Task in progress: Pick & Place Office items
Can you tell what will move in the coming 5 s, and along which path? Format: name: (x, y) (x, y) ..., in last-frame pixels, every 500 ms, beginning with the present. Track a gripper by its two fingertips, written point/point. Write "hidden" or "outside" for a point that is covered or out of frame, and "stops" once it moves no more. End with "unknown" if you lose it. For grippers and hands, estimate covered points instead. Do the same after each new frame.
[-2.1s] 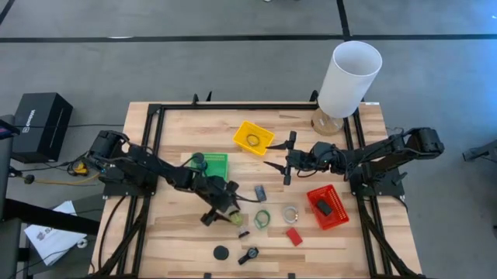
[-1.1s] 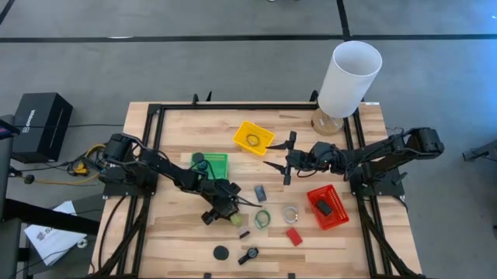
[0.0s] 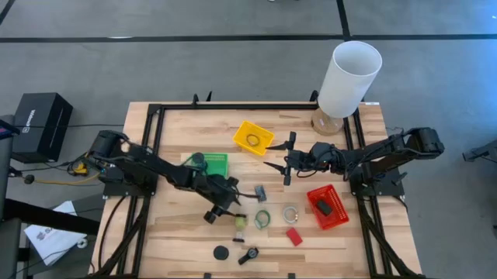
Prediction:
green bottle with black cap: (240, 229) (239, 229) (237, 229) (237, 229) (239, 227) (240, 226) (242, 224) (244, 216) (234, 186) (224, 168) (222, 162)
robot's left gripper: (240, 207)/(235, 216) (242, 210)/(232, 219) (246, 217)/(235, 222) (247, 218)/(235, 220) (245, 219)/(236, 221) (246, 216)/(237, 217) (246, 214)/(239, 219) (244, 206)/(238, 213) (232, 177)/(230, 187) (223, 162)/(223, 172) (222, 158)/(224, 168)
robot's right gripper: (263, 162)/(265, 150) (263, 162)/(265, 149) (264, 163)/(265, 151) (264, 163)/(265, 151) (264, 163)/(265, 151) (264, 163)/(265, 151) (264, 163)/(265, 151) (264, 158)/(267, 146) (264, 158)/(267, 146) (259, 159)/(261, 147) (233, 163)/(235, 151)

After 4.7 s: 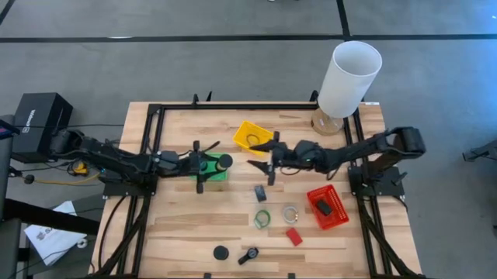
robot's left gripper: (223, 160)/(224, 170) (222, 158)/(224, 168) (223, 158)/(224, 168) (223, 158)/(224, 167) (223, 157)/(224, 168) (222, 154)/(224, 167) (221, 154)/(224, 167) (221, 153)/(224, 167) (222, 148)/(224, 161) (223, 149)/(225, 163) (234, 152)/(236, 165)
robot's right gripper: (247, 160)/(249, 149) (228, 167)/(229, 154) (219, 168)/(219, 155) (215, 166)/(215, 154) (214, 164)/(215, 154) (215, 164)/(215, 154) (215, 162)/(215, 153) stops

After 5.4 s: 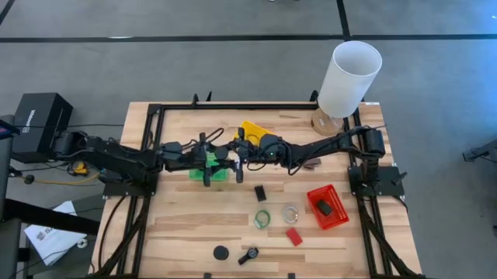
green bottle with black cap: (221, 157) (221, 157) (221, 158) (221, 158) (221, 156) (219, 156) (215, 162) (213, 166) stops
robot's left gripper: (230, 151)/(231, 164) (230, 154)/(231, 162) (230, 154)/(231, 162) (230, 153)/(231, 161) (230, 151)/(231, 159) (225, 151)/(227, 158) (220, 158)/(223, 164) (215, 161)/(220, 167) stops
robot's right gripper: (215, 159)/(216, 149) (215, 160)/(216, 149) (217, 161)/(218, 149) (224, 161)/(224, 148) (247, 166)/(246, 153) (257, 178)/(256, 165) (262, 184)/(260, 171) (263, 194)/(260, 181) stops

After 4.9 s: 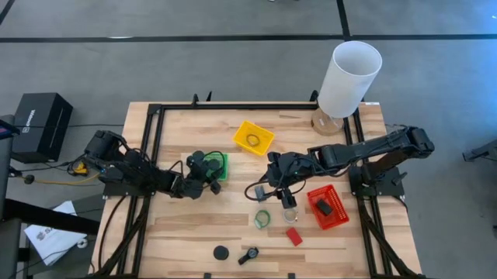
robot's left gripper: (217, 162)/(223, 167) (217, 162)/(224, 169) (217, 158)/(224, 166) (217, 158)/(224, 166) (217, 157)/(224, 165) (218, 159)/(224, 166) (217, 156)/(221, 165) (226, 184)/(225, 194) (240, 200)/(238, 211) (250, 195)/(248, 207) (254, 176)/(252, 187)
robot's right gripper: (264, 195)/(261, 182) (264, 195)/(261, 182) (264, 195)/(261, 182) (264, 195)/(261, 182) (264, 195)/(261, 182) (265, 195)/(262, 182) (273, 193)/(269, 180) (277, 193)/(274, 181) (286, 187)/(283, 175) (282, 184)/(280, 172) (271, 178)/(271, 167)

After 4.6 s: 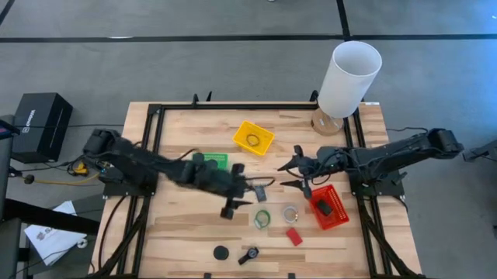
brown oblong block: hidden hidden hidden hidden hidden hidden (269, 136) (252, 124) hidden hidden hidden
robot's left gripper: (254, 191)/(252, 203) (251, 172)/(250, 183) (238, 167)/(237, 177) (238, 169)/(238, 178) (239, 169)/(238, 178) (234, 151)/(237, 160) stops
robot's right gripper: (280, 183)/(278, 171) (270, 178)/(270, 167) (301, 170)/(304, 160) (307, 166)/(310, 157) (310, 168)/(311, 162) (300, 158)/(300, 157) (262, 127)/(262, 126) (244, 125)/(245, 125) (255, 138)/(255, 138) (258, 142)/(260, 139) (259, 144)/(262, 137)

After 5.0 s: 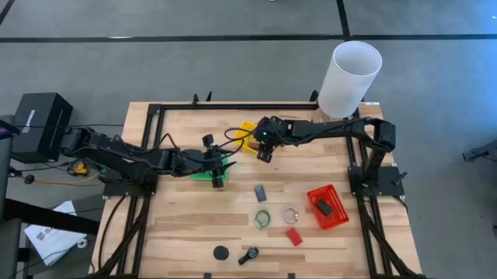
robot's right gripper: (259, 144)/(262, 137) (265, 143)/(269, 133) (270, 157)/(274, 148) (267, 178)/(273, 170) (268, 202)/(274, 193) (286, 220)/(295, 211) (292, 245)/(301, 235) stops

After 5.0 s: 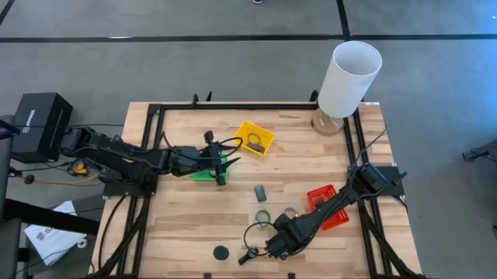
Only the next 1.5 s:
robot's right gripper: (292, 243)/(301, 235) (296, 242)/(300, 236) (307, 224)/(312, 218) (323, 208)/(328, 203)

